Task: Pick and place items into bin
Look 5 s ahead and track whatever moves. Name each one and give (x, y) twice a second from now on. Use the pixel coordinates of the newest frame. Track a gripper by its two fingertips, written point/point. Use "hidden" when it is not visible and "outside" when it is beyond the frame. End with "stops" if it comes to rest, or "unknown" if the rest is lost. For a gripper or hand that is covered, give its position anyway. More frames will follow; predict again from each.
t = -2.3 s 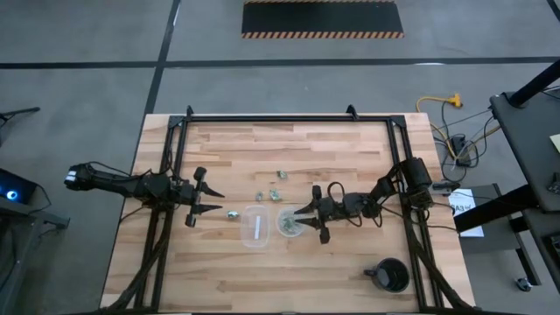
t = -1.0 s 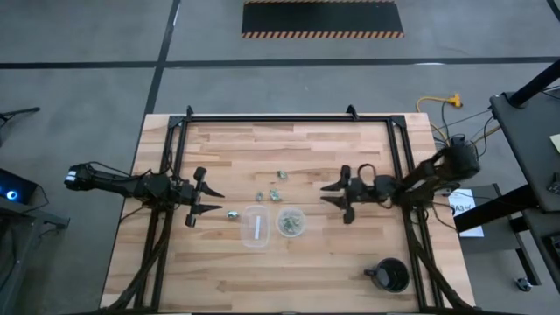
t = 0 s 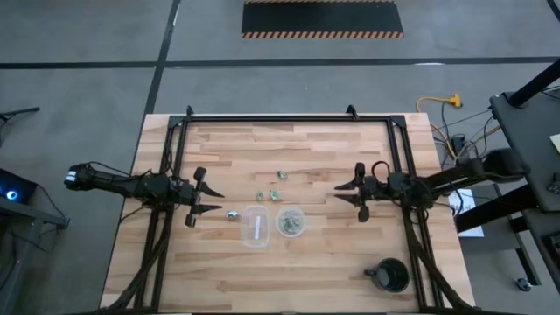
robot's left gripper: (224, 198)/(222, 206) (224, 198)/(222, 206) (224, 198)/(222, 206) (224, 198)/(222, 206) (224, 198)/(222, 206) (224, 198)/(222, 206) (224, 198)/(222, 206) (224, 197)/(222, 205) (221, 191)/(219, 200) (231, 198)/(229, 206) (240, 208)/(239, 215)
robot's right gripper: (334, 194)/(333, 189) (341, 194)/(341, 189) (347, 194)/(347, 189) stops

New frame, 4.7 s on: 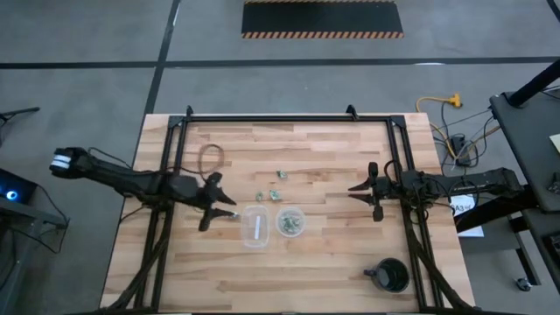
shiny metal bracket: (232, 214) (232, 214) (232, 214) hidden hidden hidden hidden hidden hidden (259, 224) (261, 224)
robot's left gripper: (236, 203)/(234, 211) (235, 209)/(235, 216) (234, 211)/(234, 218) (233, 213)/(233, 220) (237, 207)/(238, 214) (236, 208)/(237, 215) (236, 213)/(236, 214) (244, 196)/(244, 196) (261, 214)/(261, 214) (259, 224)/(259, 224) (261, 223)/(261, 225)

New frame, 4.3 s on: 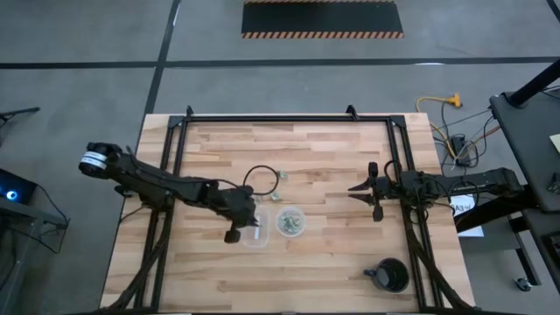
shiny metal bracket: (259, 224) (260, 224) (261, 223) (263, 223) (263, 223) (263, 222) (265, 222) (266, 221) (263, 222) (251, 219) (249, 218)
robot's left gripper: (259, 223)/(259, 223) (260, 223)/(260, 225) (262, 222)/(261, 224) (263, 222)/(263, 224) (263, 222)/(262, 224) (264, 220)/(263, 222) (266, 220)/(266, 222) (267, 220)/(266, 222) (264, 220)/(263, 223) (262, 215)/(261, 223) (262, 208)/(261, 226)

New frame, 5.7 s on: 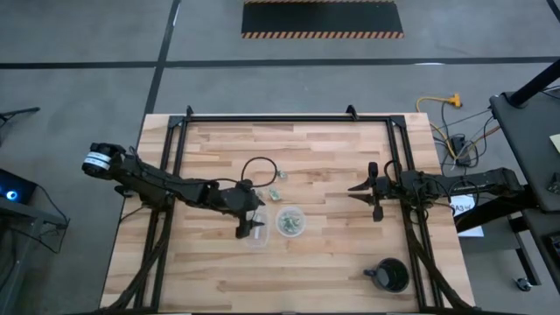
small metal bracket: (259, 197) (259, 197) (259, 197) hidden hidden hidden hidden hidden hidden hidden (273, 202)
clear rectangular plastic bin: (255, 226) (255, 226) (255, 226) (255, 227) (254, 231) (253, 235) stops
robot's left gripper: (266, 204)/(266, 222) (262, 187)/(269, 202) (257, 186)/(266, 199) (255, 184)/(265, 195) (255, 188)/(265, 199) (255, 188)/(266, 199) (256, 187)/(266, 197) (259, 190)/(263, 194) (263, 191)/(263, 192) (267, 187)/(267, 187) (275, 199)/(275, 199)

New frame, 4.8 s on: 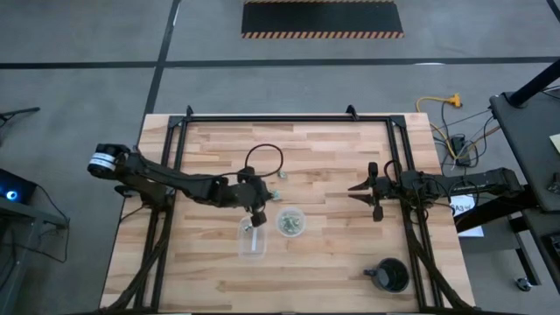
small metal bracket: (272, 196) (274, 212) (266, 222) (258, 231) (253, 237) hidden hidden (258, 233) stops
robot's left gripper: (273, 194)/(273, 194) (274, 211)/(274, 211) (270, 229)/(270, 229) (253, 229)/(253, 229) (257, 239)/(257, 239) (260, 239)/(260, 239) (259, 238)/(259, 239) (260, 233)/(260, 240) (265, 210)/(266, 218) (274, 191)/(276, 198) (276, 187)/(279, 194)

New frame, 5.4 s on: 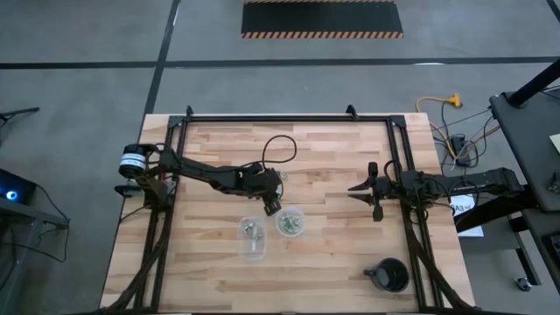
robot's left gripper: (277, 186)/(280, 192) (277, 186)/(280, 192) (277, 190)/(280, 196) (276, 191)/(278, 196) (277, 194)/(277, 194) (279, 196)/(279, 196) (279, 209)/(279, 209) (271, 230)/(271, 230) (256, 236)/(256, 236) stops

